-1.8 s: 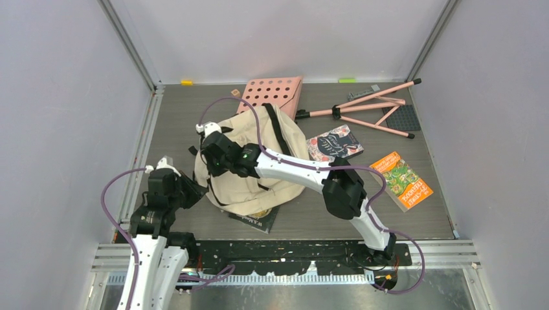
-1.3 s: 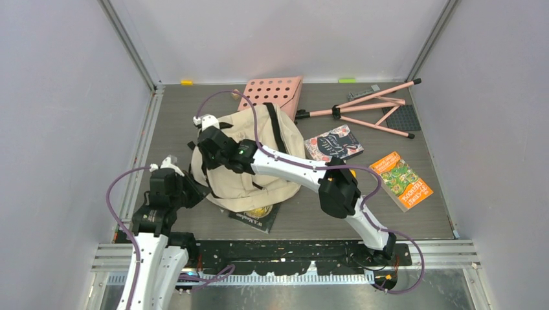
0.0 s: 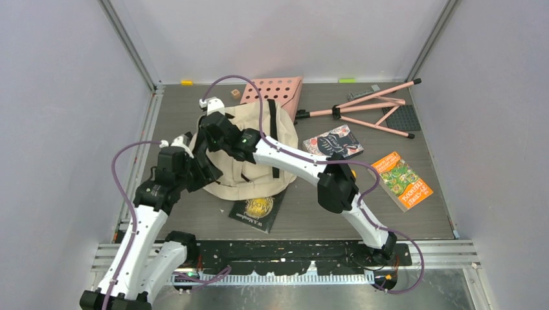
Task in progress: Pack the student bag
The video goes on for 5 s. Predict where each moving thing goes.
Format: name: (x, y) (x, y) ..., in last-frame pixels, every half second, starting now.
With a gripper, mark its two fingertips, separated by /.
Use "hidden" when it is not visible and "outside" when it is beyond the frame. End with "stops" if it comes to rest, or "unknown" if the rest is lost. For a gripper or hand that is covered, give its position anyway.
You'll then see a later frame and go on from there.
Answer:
robot's left gripper: (208, 180)/(221, 173) (202, 177)/(216, 170) (189, 177)/(200, 169) (191, 171)/(202, 161) (194, 168)/(207, 156) (197, 170)/(199, 168) (185, 171)/(185, 170) (177, 173)/(178, 173) (168, 173)/(173, 163) (191, 149)/(210, 145) (179, 138)/(201, 137)
robot's right gripper: (209, 138)/(209, 138) (211, 138)/(211, 138) (217, 137)/(217, 137) (221, 139)/(221, 139) (222, 140)/(222, 140) (225, 141)/(225, 141) (249, 139)/(249, 139) (278, 142)/(278, 142) (290, 151)/(290, 151) (283, 152)/(283, 152) (281, 152)/(281, 152)

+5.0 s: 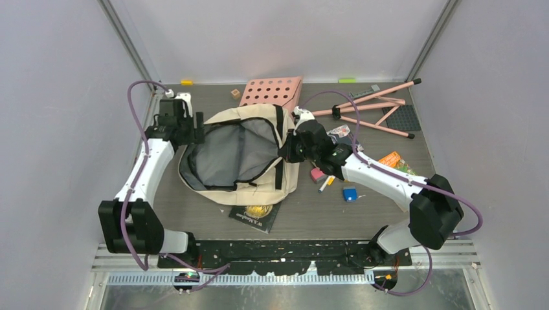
dark floral book: (332, 146) (332, 146) (332, 146) (332, 146) (332, 146) (331, 145) (329, 143) (331, 139) (340, 126) (334, 135) (327, 142)
robot's left gripper: (180, 138)/(201, 137) (187, 147)/(188, 147) (177, 159)/(178, 159) (174, 160)/(178, 160) (165, 161)/(186, 158) (155, 157)/(182, 152) (150, 154)/(178, 148) (151, 154)/(179, 148) (154, 153)/(181, 148) stops
robot's right gripper: (281, 152)/(281, 152) (287, 152)/(287, 152) (278, 150)/(291, 149) (307, 138)/(329, 140) (346, 153)/(362, 167) (339, 146)/(350, 160) (343, 147)/(347, 151) (347, 142)/(348, 143) (354, 117)/(357, 118) (343, 118)/(348, 117) (330, 124)/(334, 123)

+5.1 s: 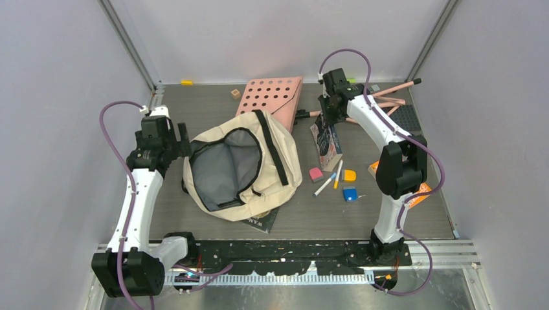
dark floral book: (326, 142) (325, 144) (330, 139) (319, 110) (295, 114) (274, 129) (266, 141) (258, 148) (231, 154) (205, 159) (210, 159)
robot's left gripper: (157, 153)/(184, 147) (157, 153)/(185, 147) (162, 152)/(189, 147) (203, 140)/(225, 139) (249, 157)/(260, 163) (255, 154)/(263, 160) (261, 147)/(262, 152) (253, 147)/(256, 148) (195, 152)/(200, 150) (196, 161)/(201, 159) (208, 168)/(212, 166)
robot's right gripper: (328, 124)/(333, 123) (322, 135)/(330, 133) (327, 132)/(332, 131) (328, 91)/(334, 91) (280, 124)/(283, 124) (276, 120)/(277, 120) (266, 135)/(267, 134) (266, 136)/(275, 133) (269, 140)/(286, 138) (255, 151)/(270, 149) (260, 142)/(260, 142)

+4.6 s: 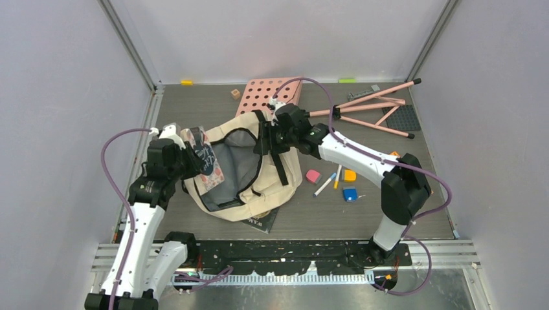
beige backpack: (242, 166) (245, 165) (247, 163) (251, 162) (261, 163) (258, 164) (260, 163) (270, 158) (275, 157) (272, 158) (269, 155)
dark floral book: (202, 159) (213, 159) (223, 158) (233, 158) (246, 160) (241, 165) (242, 164) (252, 159) stops
robot's left gripper: (198, 163)/(203, 161) (210, 168)/(214, 166) (225, 165)/(229, 163) (238, 161)/(241, 159) (252, 160)/(255, 158) (236, 168)/(249, 159) (233, 173)/(243, 167) (250, 166)/(254, 164) (257, 163)/(263, 161) (223, 159)/(245, 154) (212, 176)/(223, 174)
robot's right gripper: (255, 151)/(267, 149) (259, 138)/(259, 138) (260, 131)/(260, 131) (259, 130)/(259, 130) (262, 131)/(262, 131) (265, 133)/(265, 133) (265, 134)/(265, 134) (265, 135)/(265, 135) (266, 138)/(266, 138) (274, 135)/(274, 135) (297, 132)/(297, 132)

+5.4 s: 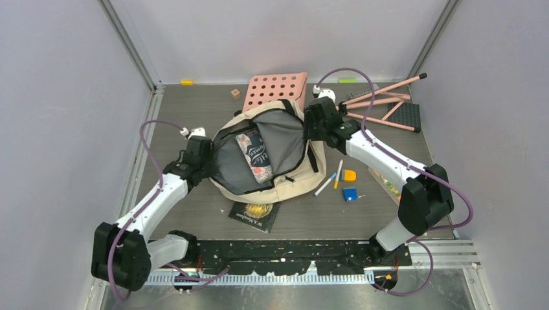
beige backpack: (268, 152) (260, 156) stops
dark floral book: (255, 156) (246, 156) (242, 159) stops
orange and green book: (401, 181) (401, 181) (401, 181) (401, 181) (402, 181) (394, 176) (374, 166) (357, 148) (325, 146) (298, 153) (291, 177)
robot's left gripper: (210, 168)/(212, 168) (201, 161)/(203, 160) (186, 156)/(212, 151) (182, 160)/(209, 157) (181, 159)/(208, 156) (184, 158)/(210, 156) (192, 158)/(217, 157) (213, 155)/(234, 162) (241, 158)/(257, 168) (268, 164)/(281, 175) (258, 162)/(276, 168)
robot's right gripper: (306, 131)/(317, 131) (333, 125)/(359, 128) (366, 155)/(390, 162) (365, 163)/(383, 167) (368, 170)/(383, 173) (371, 170)/(372, 170) (360, 157)/(362, 158) (364, 135)/(367, 136) (346, 126)/(349, 127) (290, 133)/(292, 132) (255, 127)/(255, 127)

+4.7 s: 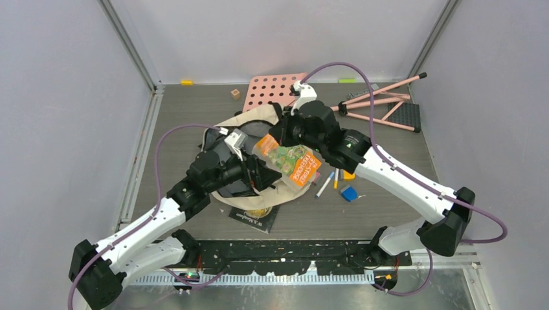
orange and green book: (287, 161) (294, 193) (297, 212) (295, 212) (292, 211) (292, 201) (282, 183) (273, 178) (261, 168) (239, 149) (225, 140)
robot's left gripper: (266, 162)/(281, 172) (249, 167)/(268, 171) (251, 185)/(268, 186) (254, 189)/(270, 190) (247, 191)/(265, 192) (245, 186)/(261, 190) (258, 188)/(269, 196) (265, 185)/(269, 190) (256, 180)/(259, 182) (225, 154)/(230, 154) (218, 149)/(223, 148)
robot's right gripper: (270, 131)/(271, 131) (259, 126)/(260, 126) (305, 171)/(326, 169) (301, 195)/(315, 195) (299, 194)/(302, 195) (302, 185)/(304, 185) (294, 161)/(295, 161) (286, 159)/(286, 158) (284, 156)/(290, 153) (283, 152)/(296, 152) (281, 157)/(291, 156)

